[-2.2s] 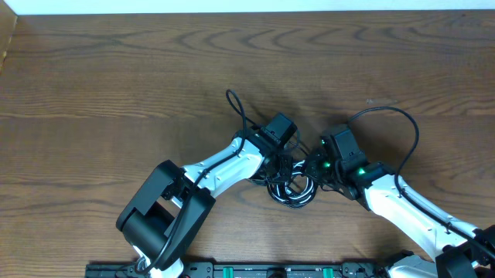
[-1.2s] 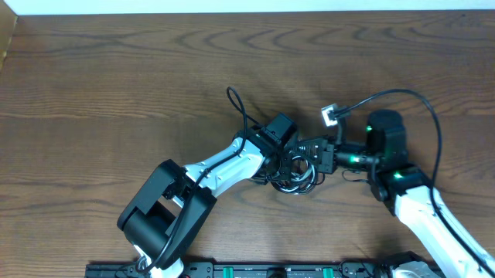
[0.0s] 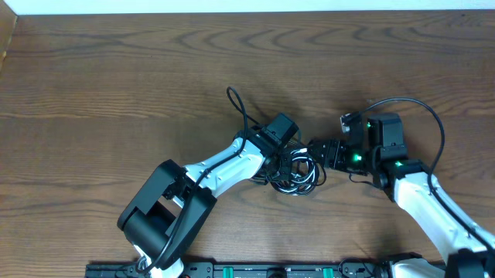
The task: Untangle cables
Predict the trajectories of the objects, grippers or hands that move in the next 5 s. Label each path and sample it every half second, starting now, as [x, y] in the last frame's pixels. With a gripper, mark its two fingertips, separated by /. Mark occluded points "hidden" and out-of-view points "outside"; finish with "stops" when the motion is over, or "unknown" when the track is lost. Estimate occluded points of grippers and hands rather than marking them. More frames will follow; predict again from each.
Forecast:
black cable: [293, 169] [293, 168] [294, 168] [294, 167] [296, 164] [295, 157] [296, 153] [294, 153] [289, 154] stops
white cable: [296, 172] [296, 171] [296, 171] [296, 170] [295, 166] [293, 163] [293, 161] [292, 161] stops
robot's left gripper: [278, 175]/[280, 175] [278, 175]/[280, 175] [278, 175]/[280, 175] [279, 173]/[280, 174] [279, 172]/[281, 172] [275, 170]/[277, 170] [272, 168]/[273, 168] stops
robot's right gripper: [308, 150]/[319, 154] [302, 140]/[309, 143] [301, 147]/[302, 148] [301, 141]/[301, 141] [298, 139]/[298, 139] [310, 130]/[310, 130] [328, 119]/[328, 119] [378, 100]/[378, 100] [372, 111]/[370, 109] [341, 120]/[341, 126] [310, 126]/[322, 131]

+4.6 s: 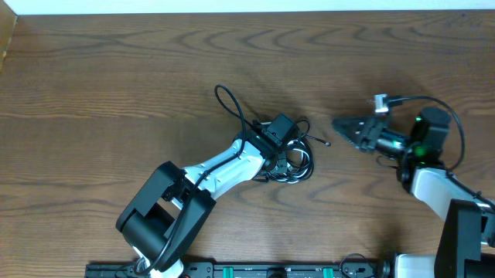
robot's left gripper: [269, 167]/[270, 167] [269, 167]/[270, 167] [269, 167]/[270, 167] [269, 167]/[270, 167] [269, 166]/[270, 166] [269, 165]/[271, 165] [267, 165]/[269, 165] [264, 167]/[266, 167] [262, 155]/[270, 156] [270, 161]/[281, 162] [279, 153]/[298, 153]
robot's right gripper: [332, 121]/[335, 127] [308, 126]/[321, 131] [303, 124]/[316, 129] [293, 124]/[301, 129] [288, 119]/[288, 119] [304, 118]/[304, 118] [337, 93]/[337, 93] [335, 97]/[335, 97] [314, 138]/[317, 142] [311, 150]/[319, 154] [318, 130]/[333, 143]

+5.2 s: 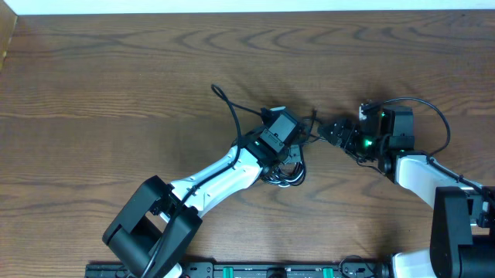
black cable: [285, 152] [285, 152] [285, 152] [285, 152] [288, 151] [286, 148] [279, 153] [273, 179] [271, 171] [275, 170] [277, 173]
white cable: [283, 164] [283, 164] [283, 164] [283, 164] [288, 163] [286, 159] [276, 160] [268, 187] [265, 179] [271, 177] [274, 178]
robot's left gripper: [280, 148]/[299, 147] [281, 149]/[295, 149] [281, 148]/[294, 151] [279, 147]/[292, 151] [283, 150]/[286, 151] [286, 129]/[288, 129] [272, 123]/[273, 124] [277, 139]/[278, 140] [272, 125]/[274, 125] [276, 127]/[277, 127] [284, 134]/[286, 134]
robot's right gripper: [320, 128]/[336, 142] [321, 129]/[339, 144] [321, 129]/[339, 144] [321, 129]/[339, 144] [321, 129]/[340, 144] [321, 129]/[340, 144] [316, 126]/[334, 138] [308, 136]/[312, 126] [305, 145]/[304, 132] [305, 145]/[304, 132] [300, 148]/[299, 135]

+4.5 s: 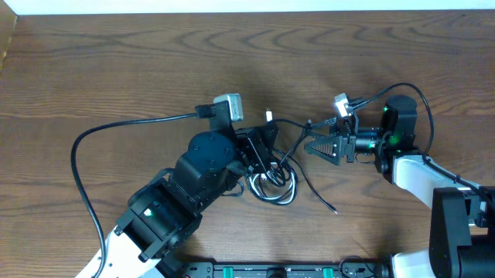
black cable: [275, 170] [277, 173] [279, 175] [283, 173] [288, 164] [285, 163] [289, 164] [292, 167] stops
white cable: [271, 177] [274, 178] [276, 179] [281, 176] [288, 167] [284, 166] [286, 166] [289, 165] stops
robot's left gripper: [276, 127]/[277, 127] [284, 134]/[286, 134] [285, 133]/[286, 132] [281, 139]/[283, 139] [230, 142]/[231, 142] [201, 139]/[202, 138] [203, 147]/[238, 138] [245, 154]/[278, 154] [258, 179]/[279, 179] [260, 176]/[278, 175] [267, 173]/[280, 173]
robot's right gripper: [305, 145]/[304, 132] [300, 148]/[299, 135] [298, 139]/[298, 137] [317, 132]/[317, 132] [339, 128]/[339, 128] stops

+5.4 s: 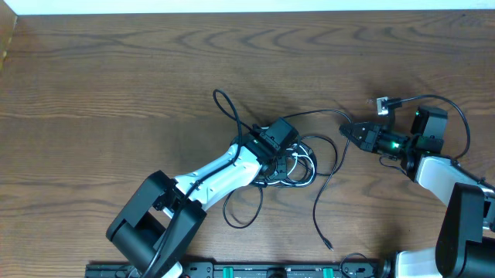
black cable: [292, 167] [292, 167] [291, 170] [275, 168] [277, 167] [283, 167] [291, 166] [289, 162] [274, 159] [271, 165] [277, 169]
white cable: [291, 164] [292, 164] [288, 166] [257, 156] [259, 153] [268, 153] [279, 152] [278, 148] [254, 146] [244, 160] [246, 168]
robot's left gripper: [266, 172]/[278, 172] [269, 173]/[281, 172] [267, 172]/[268, 172] [213, 127]/[215, 127] [192, 143]/[194, 143] [242, 155]/[254, 151] [249, 164]/[266, 160] [261, 162]/[262, 161] [236, 132]/[237, 131] [219, 147]/[220, 146] [230, 159]/[232, 159]
robot's right gripper: [341, 128]/[341, 128] [341, 128]/[341, 128] [341, 128]/[341, 128] [344, 131]/[344, 131] [368, 144]/[368, 144] [370, 144]/[370, 144] [369, 143]/[369, 143] [369, 143]/[369, 143] [368, 143]/[368, 143] [369, 147]/[369, 147] [382, 144]/[389, 152]

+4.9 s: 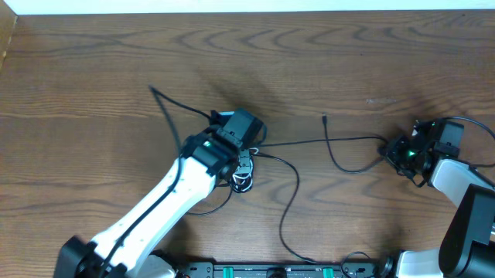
black cable: [275, 169] [285, 168] [292, 168] [292, 168] [292, 168] [292, 168] [291, 165] [290, 163] [286, 161] [283, 161] [281, 161]
white cable: [242, 168] [264, 166] [276, 166] [275, 169] [274, 170] [275, 170] [278, 164] [279, 155] [270, 151] [263, 149] [258, 150]
robot's left gripper: [229, 158]/[230, 158] [253, 156]/[255, 156] [267, 157]/[269, 158] [265, 162]/[267, 163] [260, 162]/[261, 162] [263, 163]/[264, 164] [268, 163]/[270, 163] [257, 158]/[282, 169] [244, 150]/[272, 154] [221, 147]/[250, 143] [208, 150]/[236, 147]
robot's right gripper: [383, 150]/[383, 151] [374, 131]/[391, 149] [342, 131]/[353, 130] [305, 150]/[318, 138] [299, 162]/[312, 144] [295, 164]/[301, 153] [296, 156]/[296, 156] [297, 148]/[297, 148] [293, 145]/[293, 145] [300, 142]/[300, 142] [318, 136]/[318, 136]

